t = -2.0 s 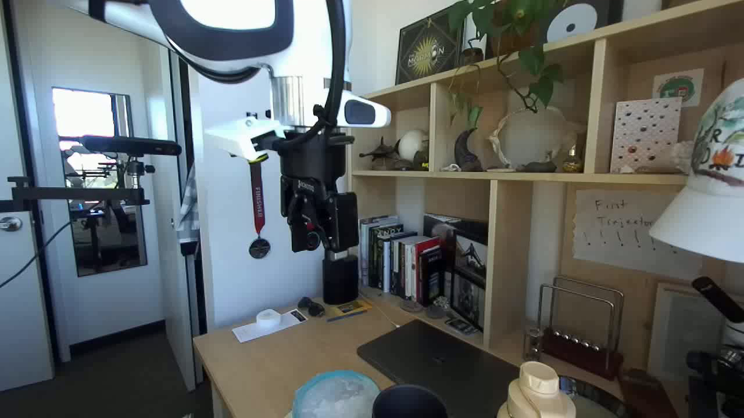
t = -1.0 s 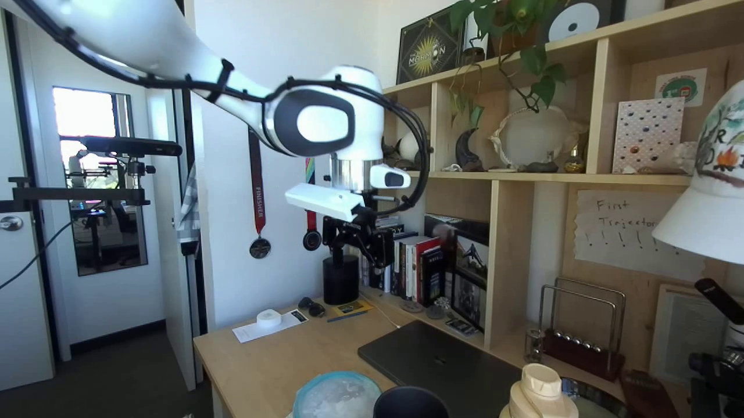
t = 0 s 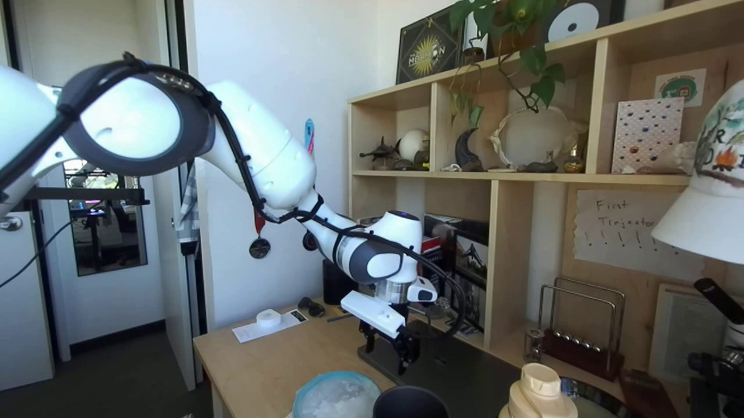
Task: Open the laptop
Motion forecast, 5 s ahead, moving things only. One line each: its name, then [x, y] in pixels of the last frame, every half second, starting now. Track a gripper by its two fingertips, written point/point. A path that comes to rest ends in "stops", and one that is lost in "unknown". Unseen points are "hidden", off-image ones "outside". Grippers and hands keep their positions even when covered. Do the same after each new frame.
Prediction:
gripper: [401, 372]/[372, 353] [394, 383]/[367, 361] [385, 394]/[359, 370] [394, 386]/[369, 364] [401, 371]/[377, 351] [391, 376]/[369, 355] [383, 390]/[362, 368] [391, 386]/[370, 364] [398, 383]/[376, 361] stops

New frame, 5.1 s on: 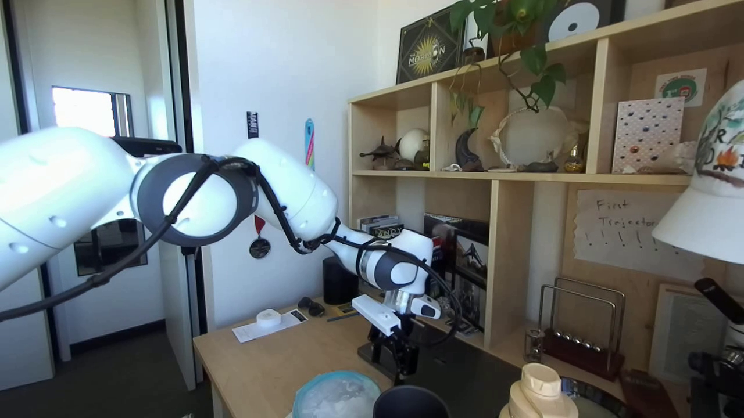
gripper: [398, 386]/[376, 364] [397, 389]/[376, 367] [400, 389]/[379, 367] [401, 389]/[379, 368] [401, 389]/[379, 370] [402, 388]/[379, 371] [402, 381]/[380, 364] [408, 345]/[385, 333] [423, 310]/[398, 302] [431, 303]/[407, 295] [433, 308]/[408, 299]

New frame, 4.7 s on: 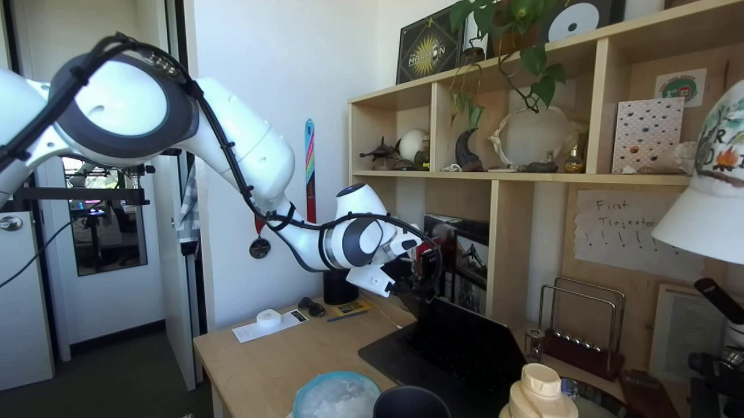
dark gray laptop: [449, 358] [449, 358] [451, 352] [452, 348] [453, 345] stops
gripper: [432, 306]/[407, 298] [434, 307]/[409, 298] [440, 299]/[415, 290] [447, 296]/[421, 288] [450, 294]/[425, 286] [453, 291]/[428, 284] [455, 286]/[430, 280] [455, 283]/[430, 278] [441, 269]/[417, 264] [418, 246]/[395, 241] [385, 280]/[361, 266]

